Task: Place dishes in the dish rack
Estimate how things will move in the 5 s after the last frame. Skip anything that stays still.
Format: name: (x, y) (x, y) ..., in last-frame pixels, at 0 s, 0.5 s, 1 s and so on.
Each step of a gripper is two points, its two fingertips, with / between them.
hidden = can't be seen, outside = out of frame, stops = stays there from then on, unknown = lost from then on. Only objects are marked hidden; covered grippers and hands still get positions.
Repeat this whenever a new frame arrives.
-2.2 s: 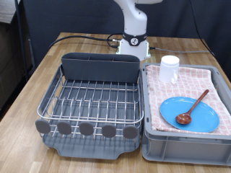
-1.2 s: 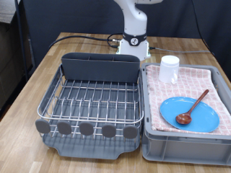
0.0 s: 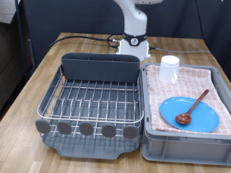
brown wooden spoon: (192, 108) (192, 108) (192, 108) (192, 108) (192, 108) (192, 108) (192, 108) (192, 108) (192, 107) (194, 106) (193, 94)
gripper: outside/(216, 1) (188, 24)/(218, 28) (189, 45)/(217, 50) (192, 55)/(220, 62) (198, 71)/(226, 77) (194, 85)/(221, 93) (189, 97)/(214, 104) (186, 102)/(211, 110) (189, 105)/(201, 109) (194, 105)/(197, 106) (197, 93)/(200, 94)

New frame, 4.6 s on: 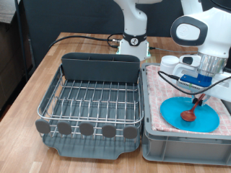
brown wooden spoon: (195, 105) (193, 91) (187, 79) (171, 67) (158, 56) (150, 48) (142, 38) (138, 38) (134, 41) (128, 46) (121, 51)
gripper: (194, 104)/(197, 105) (197, 90)/(200, 91) (188, 73)/(191, 74) (176, 68)/(178, 69) (161, 55)/(161, 56) (153, 48)/(154, 49) (145, 40)/(145, 41) (140, 39)/(140, 40) (137, 41)/(137, 42) (130, 45)/(130, 46) (122, 52)/(122, 53)

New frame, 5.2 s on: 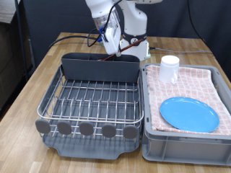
gripper: (120, 54)/(120, 55) (116, 56)/(115, 57) (115, 46)/(114, 54) (127, 34)/(132, 43) (143, 28)/(158, 37) (147, 37)/(165, 43) (156, 52)/(178, 55) (161, 58)/(184, 61) (169, 57)/(194, 60) (176, 56)/(202, 60) (173, 68)/(197, 71)

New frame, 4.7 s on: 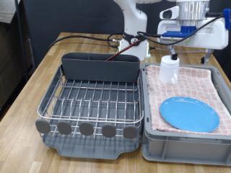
gripper: (175, 60)/(201, 64) (171, 73)/(195, 74) (166, 82)/(189, 81) (165, 87)/(188, 86) (165, 93)/(188, 91) (165, 96)/(187, 95) (165, 99)/(187, 98) (169, 99)/(184, 98) (177, 101)/(179, 101) (180, 103)/(180, 103) (178, 100)/(186, 101)

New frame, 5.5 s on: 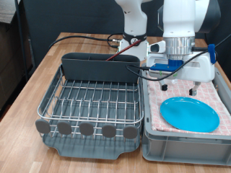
gripper: (167, 91)/(189, 95) (166, 89)/(189, 92) (165, 90)/(188, 92) (163, 91)/(186, 93) (164, 93)/(186, 94) (164, 95)/(187, 97) (167, 97)/(185, 98) (174, 99)/(178, 100) (177, 100)/(177, 100) (176, 98)/(185, 99) (170, 90)/(194, 94)

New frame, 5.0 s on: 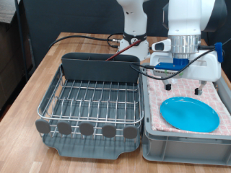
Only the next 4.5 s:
blue plate: (189, 115) (189, 115) (189, 115) (189, 115) (189, 115) (189, 115) (191, 115) (196, 115) (199, 115) (199, 115)
gripper: (170, 90)/(194, 94) (164, 86)/(189, 89) (159, 90)/(183, 91) (160, 94)/(183, 95) (160, 98)/(184, 99) (160, 101)/(184, 102) (161, 102)/(185, 103) (167, 103)/(177, 103) (172, 104)/(172, 104) (171, 104)/(171, 104)

